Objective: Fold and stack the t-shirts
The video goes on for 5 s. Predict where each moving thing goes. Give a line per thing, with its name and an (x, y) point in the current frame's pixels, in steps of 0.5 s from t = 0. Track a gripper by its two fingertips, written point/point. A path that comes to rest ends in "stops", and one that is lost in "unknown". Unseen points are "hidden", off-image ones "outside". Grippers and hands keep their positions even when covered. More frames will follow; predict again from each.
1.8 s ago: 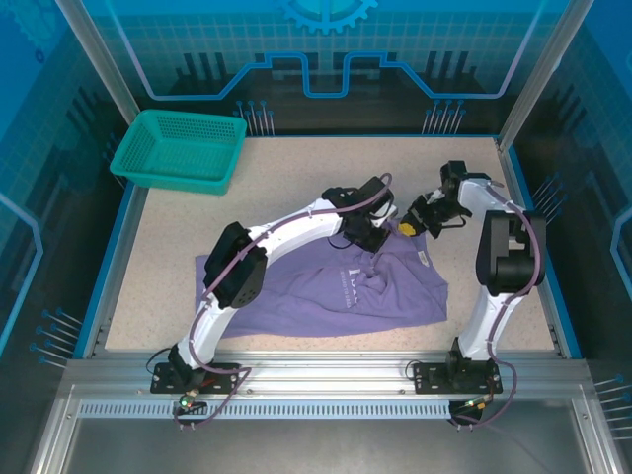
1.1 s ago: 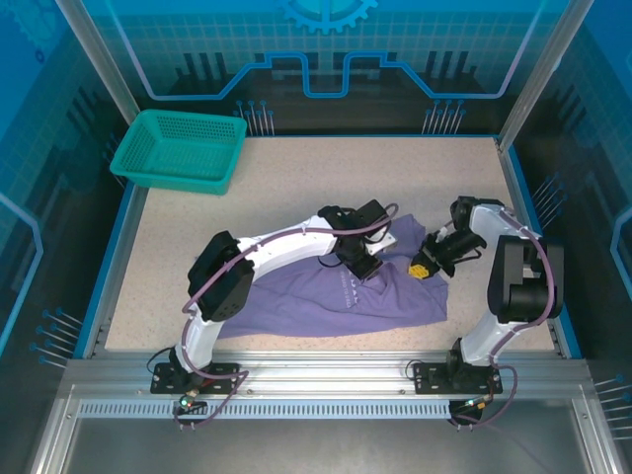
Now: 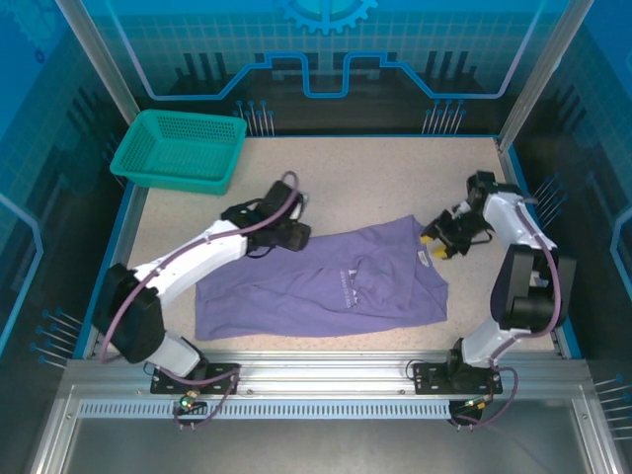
purple t-shirt: (328, 282) (327, 280) (328, 272) (337, 255) (343, 250) (347, 249) (340, 247) (327, 241) (316, 235) (325, 235) (328, 236)
robot's left gripper: (285, 230)/(302, 236) (239, 258)/(244, 255) (229, 262)/(235, 257) (251, 263)/(259, 258) (260, 279)/(274, 271) (261, 258)/(277, 253) (260, 276)/(275, 272) (247, 281)/(267, 276) (261, 297)/(279, 292) (291, 301)/(308, 298) (275, 300)/(300, 296)
robot's right gripper: (422, 242)/(431, 252) (394, 224)/(398, 227) (393, 209)/(398, 212) (388, 176)/(393, 183) (387, 149)/(393, 164) (425, 176)/(438, 194) (403, 208)/(417, 221) (362, 178)/(376, 190) (338, 161)/(354, 177) (360, 194)/(380, 206) (334, 264)/(353, 269)

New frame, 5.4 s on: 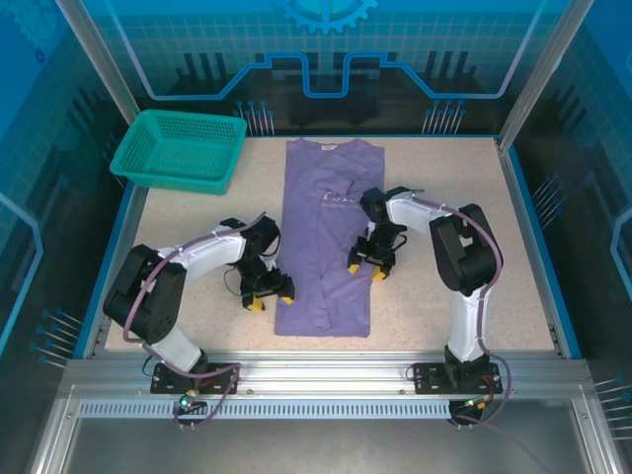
purple t-shirt: (329, 237) (339, 238) (339, 238) (339, 238) (339, 238) (339, 235) (340, 223) (342, 210) stops
robot's left gripper: (264, 309)/(288, 304) (272, 316)/(294, 309) (291, 327)/(304, 322) (300, 335)/(310, 331) (306, 333)/(307, 333) (300, 333)/(300, 333) (299, 299)/(299, 299) (308, 230)/(309, 230) (299, 206)/(301, 204) (285, 202)/(296, 195) (314, 264)/(321, 262)
robot's right gripper: (353, 273)/(371, 279) (368, 260)/(391, 270) (379, 312)/(397, 320) (381, 325)/(395, 330) (383, 325)/(388, 326) (387, 337)/(387, 337) (380, 292)/(380, 293) (379, 219)/(379, 219) (373, 202)/(374, 202) (379, 203)/(388, 212) (359, 261)/(363, 264)

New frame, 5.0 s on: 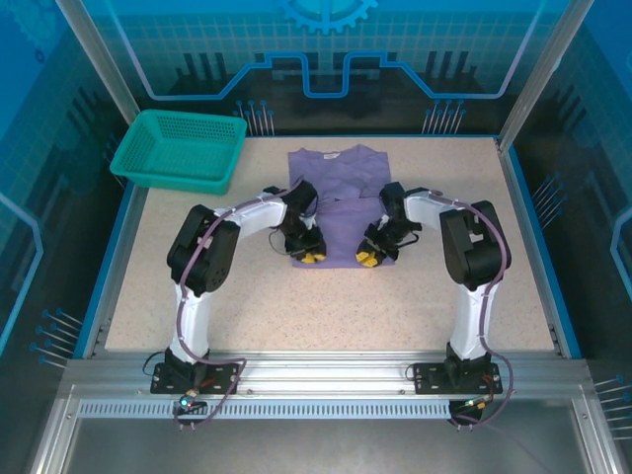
purple t-shirt: (342, 207) (340, 235) (344, 248) (346, 254) (346, 254) (343, 253) (343, 253) (342, 253) (343, 255) (349, 264) (349, 248)
robot's left gripper: (316, 261)/(322, 259) (290, 302)/(297, 301) (300, 274)/(306, 273) (327, 269)/(334, 269) (305, 257)/(313, 257) (266, 246)/(288, 245) (288, 321)/(305, 314) (295, 319)/(305, 312) (305, 307)/(306, 307) (292, 327)/(292, 327) (305, 283)/(306, 283)
robot's right gripper: (359, 261)/(363, 264) (369, 289)/(373, 292) (371, 304)/(378, 308) (365, 257)/(369, 259) (375, 254)/(379, 256) (376, 251)/(393, 260) (386, 302)/(408, 310) (387, 304)/(399, 309) (392, 307)/(392, 307) (391, 334)/(391, 334) (385, 294)/(386, 294)

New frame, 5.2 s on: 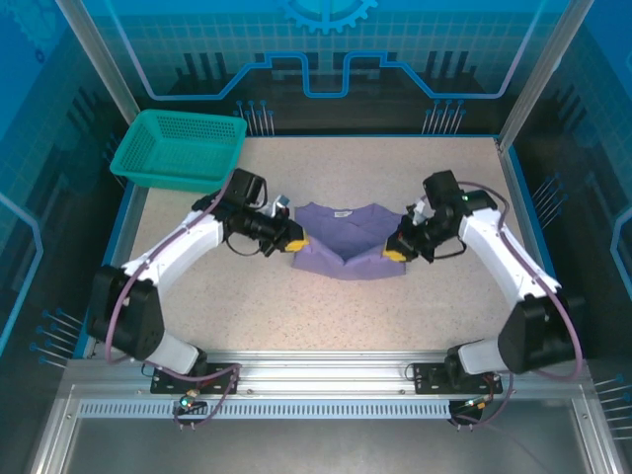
purple t-shirt: (349, 242) (349, 236) (349, 233) (349, 236) (353, 249) (350, 258) (342, 262) (335, 263) (331, 259) (329, 257) (350, 235)
robot's left gripper: (307, 244)/(307, 244) (304, 206)/(307, 201) (293, 184)/(302, 169) (343, 234)/(351, 230) (328, 273)/(335, 273) (310, 282)/(319, 283) (312, 226)/(322, 224) (304, 231)/(310, 229) (289, 223)/(316, 212) (289, 229)/(317, 220) (261, 230)/(292, 220)
robot's right gripper: (386, 255)/(386, 255) (380, 215)/(380, 215) (396, 201)/(404, 214) (364, 241)/(366, 242) (371, 267)/(377, 272) (389, 275)/(399, 286) (376, 225)/(385, 231) (367, 236)/(372, 239) (385, 220)/(409, 236) (360, 260)/(381, 264) (377, 239)/(379, 240)

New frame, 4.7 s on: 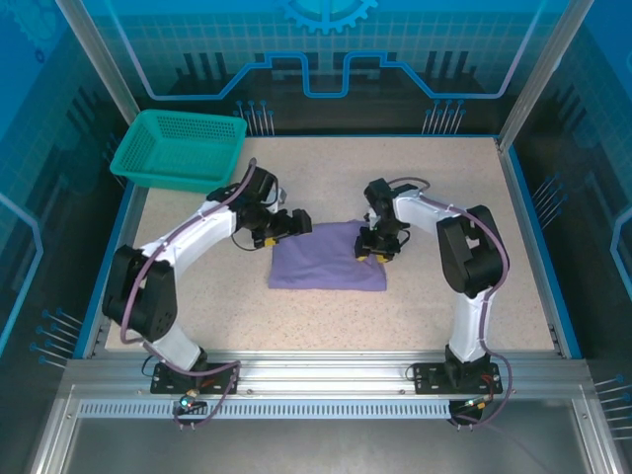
purple t-shirt: (329, 257) (364, 220) (428, 177) (449, 166) (453, 167) stops
robot's left gripper: (279, 241)/(308, 232) (254, 235)/(287, 224) (237, 246)/(272, 234) (231, 239)/(267, 225) (232, 239)/(268, 226) (230, 235)/(266, 220) (175, 229)/(208, 208) (148, 243)/(173, 216) (179, 239)/(212, 229) (199, 224)/(232, 220) (199, 221)/(232, 218)
robot's right gripper: (361, 259)/(374, 261) (397, 209)/(398, 209) (459, 179)/(460, 179) (484, 162)/(486, 163) (482, 163)/(500, 170) (473, 165)/(489, 174) (412, 143)/(447, 151) (422, 216)/(458, 216) (408, 228)/(442, 224) (405, 233)/(438, 226) (407, 218)/(440, 212)

